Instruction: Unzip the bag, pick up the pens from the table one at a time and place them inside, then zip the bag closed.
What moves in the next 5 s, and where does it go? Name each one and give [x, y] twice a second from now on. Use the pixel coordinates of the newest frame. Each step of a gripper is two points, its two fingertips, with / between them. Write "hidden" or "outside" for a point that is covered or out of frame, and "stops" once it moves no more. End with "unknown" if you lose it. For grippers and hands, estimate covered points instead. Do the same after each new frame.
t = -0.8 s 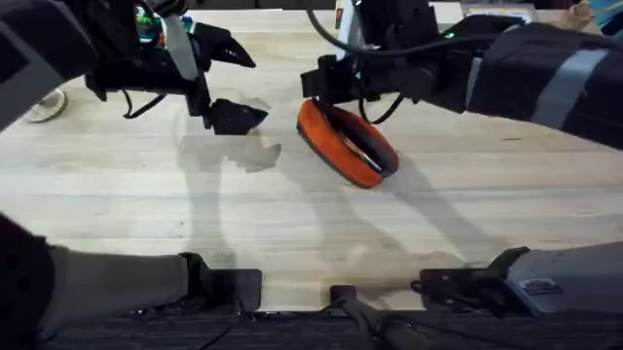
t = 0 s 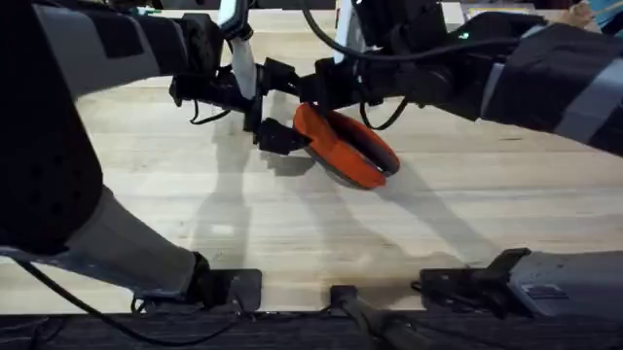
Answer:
orange zippered pencil bag: [346, 144] [347, 145] [349, 147] [351, 149] [354, 150] [357, 151] [358, 146] [361, 142] [361, 142] [355, 141] [350, 142]
robot's left gripper: [311, 98]/[314, 135] [314, 104]/[316, 123] [315, 113]/[315, 114] [322, 116]/[322, 116] [325, 115]/[325, 116] [324, 118]/[324, 118] [321, 119]/[321, 119] [322, 120]/[322, 120] [322, 121]/[322, 121] [314, 120]/[314, 120] [314, 101]/[316, 137]
robot's right gripper: [305, 91]/[305, 91] [305, 92]/[305, 92] [308, 95]/[308, 95] [330, 107]/[331, 107] [352, 113]/[352, 113] [375, 122]/[375, 122] [411, 129]/[411, 129] [433, 133]/[433, 133] [429, 148]/[429, 148] [436, 105]/[475, 122] [438, 105]/[479, 119]

